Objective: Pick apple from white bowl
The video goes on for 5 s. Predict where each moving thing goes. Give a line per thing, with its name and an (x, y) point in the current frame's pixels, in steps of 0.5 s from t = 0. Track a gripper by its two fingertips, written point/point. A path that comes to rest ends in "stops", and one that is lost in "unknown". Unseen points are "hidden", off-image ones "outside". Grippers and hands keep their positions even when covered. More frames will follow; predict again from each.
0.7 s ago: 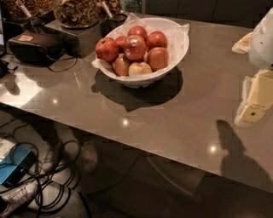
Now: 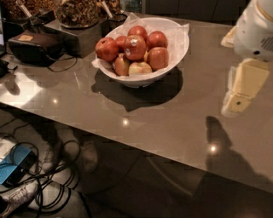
robot gripper: (228, 115)/(222, 44) (207, 101)/(204, 35) (187, 88)/(187, 27) (169, 77)/(171, 19) (157, 70)/(161, 15) (146, 60)/(152, 10) (140, 57)/(147, 12) (135, 56)/(143, 16) (130, 55)/(139, 21) (127, 54)/(137, 23) (125, 56)/(135, 26)

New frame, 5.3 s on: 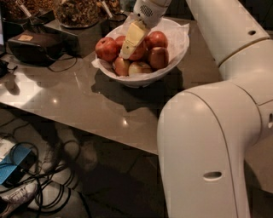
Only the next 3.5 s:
red apple with stickers: (135, 48) (134, 48) (134, 48) (134, 48) (132, 47) (129, 37) (122, 27) (116, 20)
robot gripper: (124, 57)/(133, 29) (125, 57)/(134, 33) (127, 56)/(134, 37) (128, 56)/(134, 40) (126, 55)/(133, 39) (123, 46)/(130, 29) (117, 37)/(124, 19) (111, 31)/(119, 12)

